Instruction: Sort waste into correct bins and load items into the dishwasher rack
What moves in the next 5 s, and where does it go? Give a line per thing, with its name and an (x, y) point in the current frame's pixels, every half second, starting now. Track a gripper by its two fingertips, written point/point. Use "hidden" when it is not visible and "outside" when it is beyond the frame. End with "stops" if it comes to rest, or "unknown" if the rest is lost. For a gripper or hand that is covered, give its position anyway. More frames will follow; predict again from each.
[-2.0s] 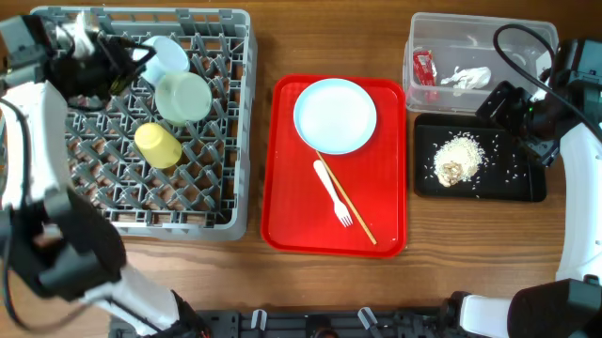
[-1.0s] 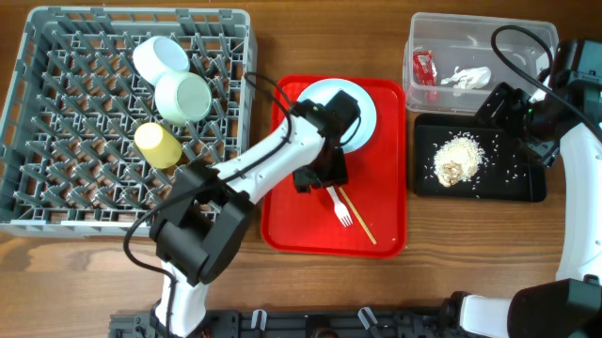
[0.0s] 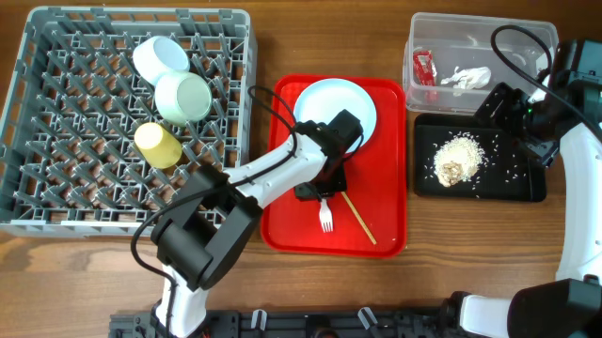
white plastic fork: (324, 195) (277, 158) (247, 133) hidden hidden hidden (225, 139) hidden (225, 139) (225, 139) hidden
wooden chopstick: (343, 193) (343, 193) (343, 193) (343, 193) (341, 194) (337, 194) (321, 182) (261, 126) (220, 115) (236, 138) (236, 138)
robot's left gripper: (323, 194)/(323, 194) (305, 166)/(305, 166) (226, 115)/(226, 115) (220, 116)/(238, 115) (319, 165)/(338, 161) (336, 192)/(339, 191) (326, 189)/(326, 189) (241, 107)/(241, 107) (218, 104)/(218, 104) (220, 100)/(242, 103) (318, 106)/(340, 122)

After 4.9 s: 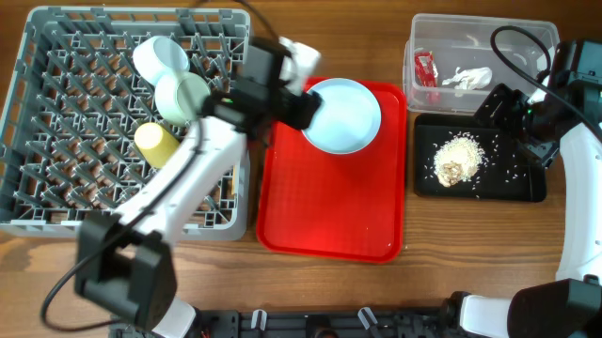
light blue plate: (340, 115) (340, 115) (312, 128) (313, 127) (315, 131) (313, 138) hidden (279, 55) (236, 59) (236, 75) (238, 71)
robot's left gripper: (300, 92)/(324, 105) (334, 141)/(350, 155) (337, 159)/(339, 161) (342, 152)/(342, 152) (346, 154)/(346, 154) (343, 167)/(348, 171) (348, 144)/(348, 144) (288, 59)/(288, 59) (247, 52)/(247, 52) (213, 60)/(236, 52) (157, 111)/(196, 90)
robot's right gripper: (479, 115)/(521, 146) (479, 115)/(521, 146) (479, 115)/(521, 145) (479, 115)/(521, 146) (479, 115)/(521, 146) (479, 115)/(521, 146) (479, 115)/(521, 146) (479, 115)/(521, 146) (479, 115)/(521, 146) (479, 116)/(522, 145) (434, 109)/(474, 119)

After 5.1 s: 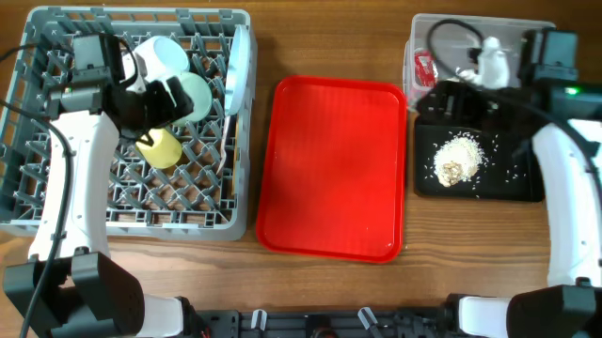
robot's left gripper: (151, 125)/(192, 104) (148, 155)/(192, 134) (156, 173)/(205, 164) (145, 189)/(198, 183) stops
robot's right gripper: (418, 106)/(459, 111) (414, 117)/(462, 121) (429, 143)/(482, 141) (426, 149)/(478, 148) (430, 137)/(483, 134) (438, 155)/(497, 145) (431, 168)/(488, 159) (422, 176)/(474, 168) stops

